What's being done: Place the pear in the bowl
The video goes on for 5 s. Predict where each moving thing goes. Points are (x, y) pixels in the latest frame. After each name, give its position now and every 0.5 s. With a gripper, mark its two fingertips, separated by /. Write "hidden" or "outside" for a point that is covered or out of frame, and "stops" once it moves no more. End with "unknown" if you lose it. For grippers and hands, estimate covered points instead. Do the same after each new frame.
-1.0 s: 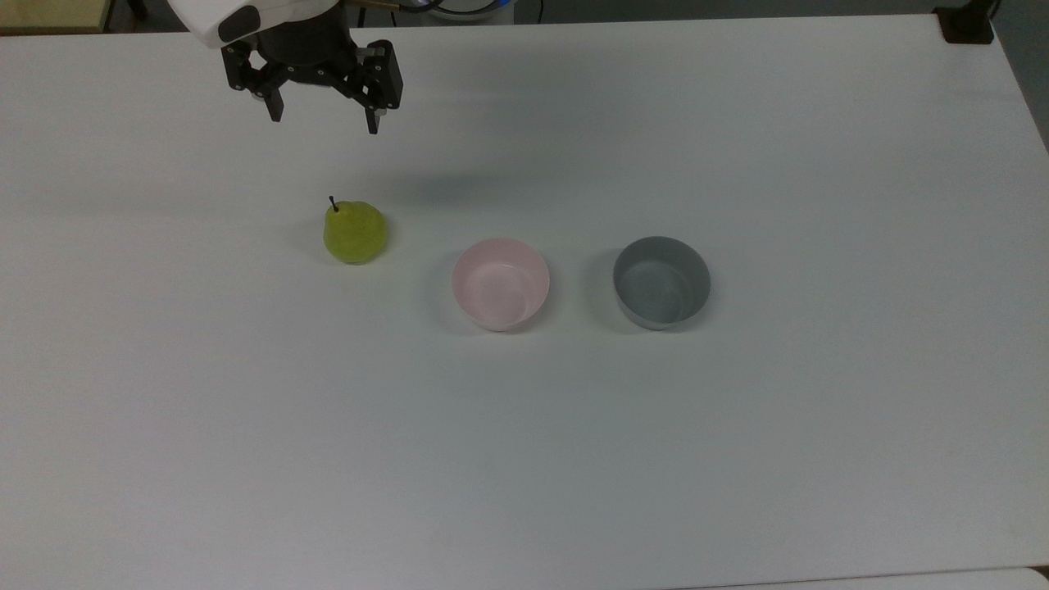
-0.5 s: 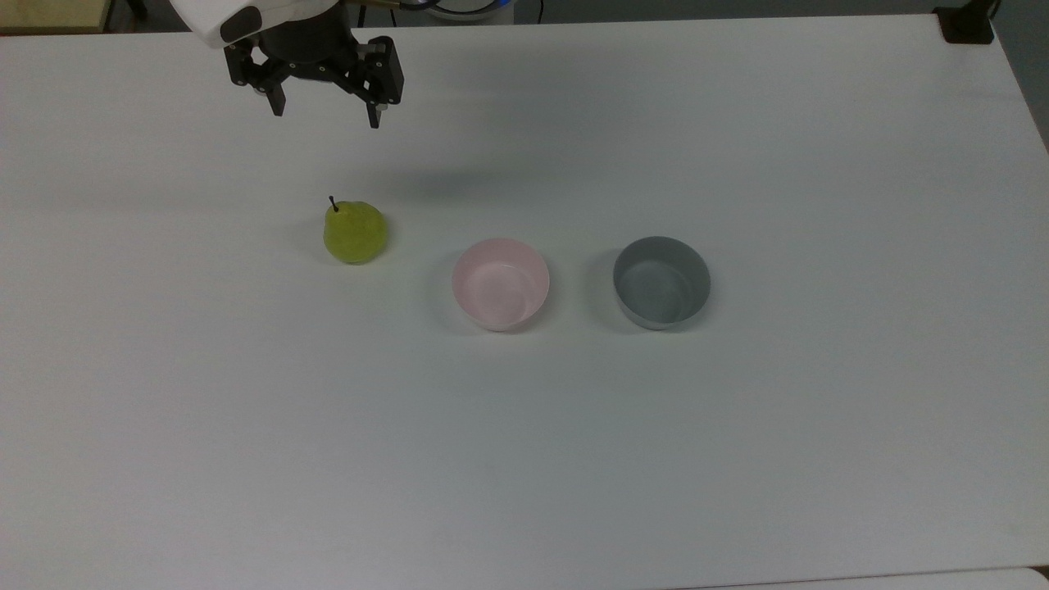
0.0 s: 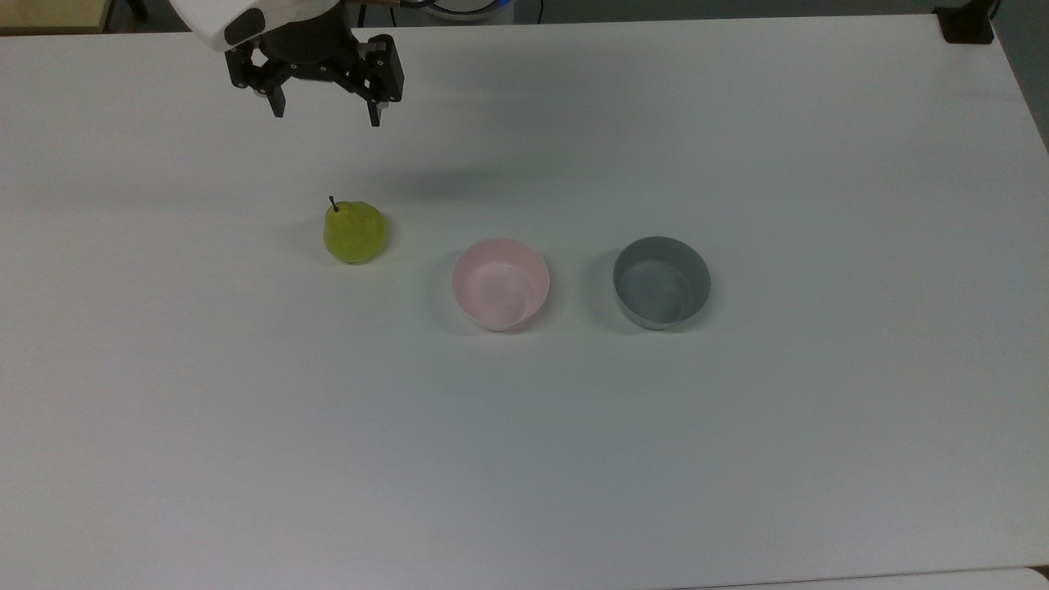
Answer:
green pear: (356, 233) (356, 233) (356, 233) (356, 231) (356, 229) (321, 194) (364, 184) (435, 221) (476, 255) (486, 280) (488, 287)
gripper: (286, 111)/(372, 119) (314, 146)/(391, 144) (311, 192)/(384, 189) (323, 230)/(392, 225) (328, 234)/(384, 230) (291, 197)/(354, 197) (322, 183)/(388, 182) (428, 222)/(492, 220) (447, 254)/(507, 253) (459, 284)/(516, 283) (462, 284)/(533, 284)

